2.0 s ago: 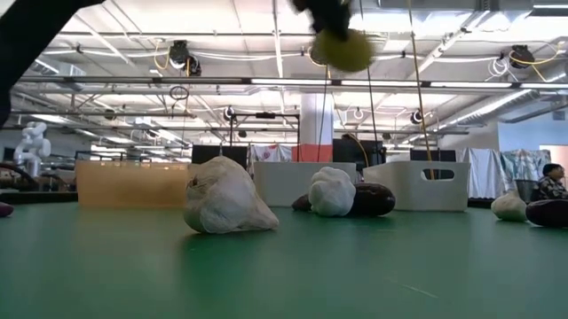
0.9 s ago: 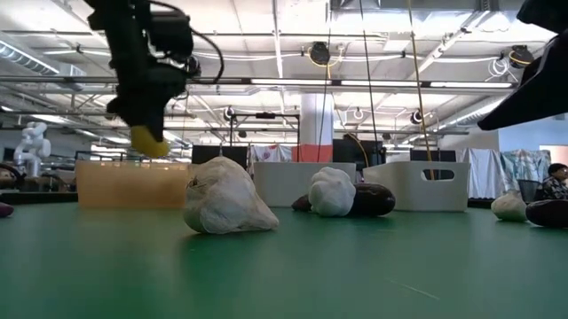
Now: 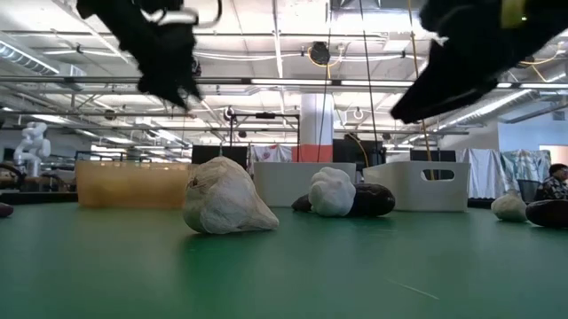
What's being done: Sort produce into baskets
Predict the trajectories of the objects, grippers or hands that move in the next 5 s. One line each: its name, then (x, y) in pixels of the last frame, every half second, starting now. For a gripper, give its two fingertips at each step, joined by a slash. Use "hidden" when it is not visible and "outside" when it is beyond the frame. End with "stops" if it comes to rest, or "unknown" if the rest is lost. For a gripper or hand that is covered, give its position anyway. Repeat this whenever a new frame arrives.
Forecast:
white garlic bulb: (509, 207) (509, 207) (509, 207) (509, 207) (511, 207) (473, 191) (408, 164) (343, 137) hidden hidden hidden
robot's left gripper: (190, 111)/(201, 101) (244, 54)/(247, 31) (264, 62)/(267, 43) (265, 60)/(267, 40) (265, 60)/(267, 40) (265, 61)/(267, 40) (259, 81)/(264, 69) (235, 111)/(245, 107) (231, 87)/(238, 76) (232, 90)/(237, 79) (232, 92)/(236, 82)
robot's right gripper: (392, 116)/(400, 123) (444, 134)/(438, 149) (477, 175)/(499, 173) (486, 211)/(514, 210) (493, 216)/(508, 215) (474, 193)/(481, 196) (343, 107)/(349, 111) (317, 125)/(322, 128) (301, 144)/(310, 146) (298, 127)/(311, 132) (295, 87)/(291, 103)

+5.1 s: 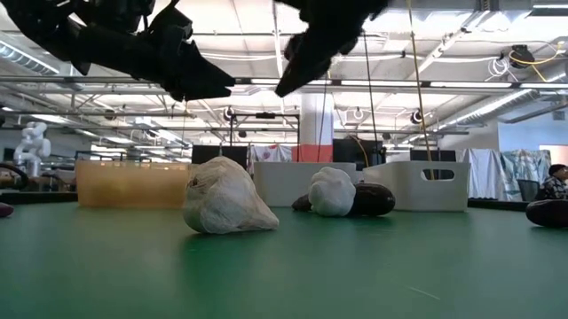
off-white garlic bulb: (226, 198) (226, 198) (228, 198) (290, 196) (292, 196) (292, 196) (289, 178) (286, 160) (283, 143) (291, 138) (297, 134)
robot's left gripper: (232, 93)/(235, 82) (232, 94)/(235, 84) (231, 95)/(234, 84) (232, 95)/(234, 83) (231, 96)/(234, 84) (231, 96)/(234, 84) (231, 97)/(234, 84) (231, 96)/(234, 84) (231, 99)/(233, 87) (220, 115)/(227, 110) (200, 136)/(211, 138)
robot's right gripper: (287, 77)/(277, 93) (246, 123)/(211, 119) (219, 162)/(185, 162) (225, 191)/(196, 191) (238, 114)/(248, 129) (249, 125)/(276, 151) (261, 192)/(299, 199) (276, 221)/(306, 220) (272, 151)/(284, 156) (275, 128)/(284, 130) (288, 140)/(299, 142)

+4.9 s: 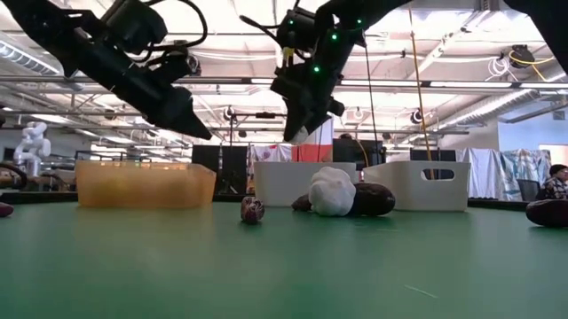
robot's left gripper: (201, 135)/(212, 137) (199, 137)/(210, 139) (179, 123)/(189, 119) (179, 115)/(187, 108) (180, 114)/(188, 108) (185, 106)/(193, 99) stops
robot's right gripper: (286, 139)/(296, 141) (290, 142)/(306, 144) (229, 89)/(242, 107) (342, 128)/(344, 140) outside/(562, 129) outside outside outside (321, 107)/(321, 109) (302, 138)/(304, 138) (308, 142)/(315, 142)

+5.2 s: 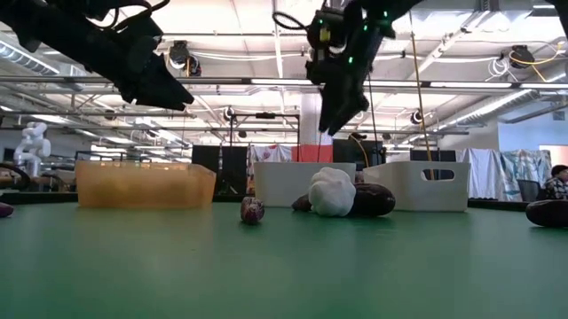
robot's left gripper: (185, 107)/(193, 100) (196, 95)/(203, 87) (201, 89)/(202, 83) (203, 91)/(199, 85) (203, 93)/(199, 87) (203, 94)/(198, 89) stops
robot's right gripper: (319, 132)/(327, 135) (380, 104)/(380, 119) (387, 87)/(393, 97) (414, 130)/(426, 135) (320, 144)/(325, 145) (318, 173)/(324, 171) (347, 169)/(352, 168) (528, 161)/(507, 156) outside outside outside

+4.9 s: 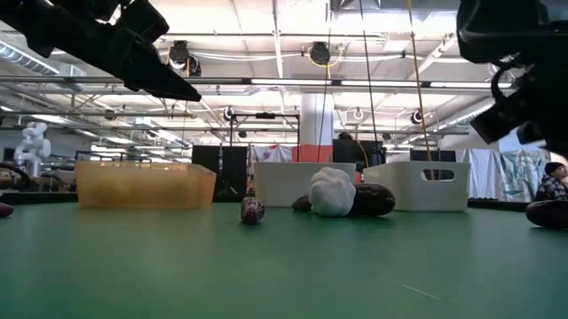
white garlic bulb: hidden (419, 108) (298, 119) hidden hidden hidden hidden hidden hidden hidden hidden
robot's left gripper: (201, 98)/(196, 93) (201, 98)/(196, 93) (177, 114)/(178, 121) (170, 93)/(174, 93) (170, 93)/(175, 94) (165, 101)/(172, 99) (162, 104)/(170, 103) stops
robot's right gripper: outside (415, 117)/(415, 118) (293, 116)/(296, 116) (295, 148)/(304, 150) (283, 136)/(297, 141) (174, 65)/(191, 85) (33, 109)/(76, 128) outside/(15, 178) outside/(7, 184) outside (91, 113)/(92, 114)

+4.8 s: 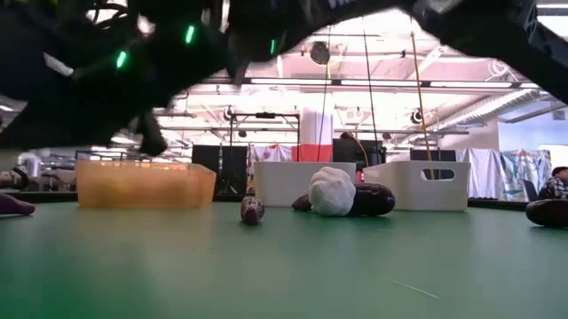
white garlic bulb: (2, 158) (171, 118) (265, 125) hidden hidden hidden hidden hidden hidden hidden hidden
robot's left gripper: (161, 105)/(168, 105) (162, 104)/(169, 103) (162, 104)/(169, 103) (163, 105)/(170, 104) (173, 101)/(177, 96) (173, 101)/(177, 94) (174, 99)/(178, 92) (176, 96)/(179, 89) (176, 99)/(178, 92) (179, 103)/(183, 97) (184, 109)/(188, 105)
robot's right gripper: (10, 136)/(11, 136) (202, 85)/(202, 85) (276, 115)/(276, 115) (301, 133)/(303, 132) (320, 137)/(327, 131) (310, 112)/(319, 110) (303, 109)/(322, 111) (317, 140)/(349, 142) outside outside outside

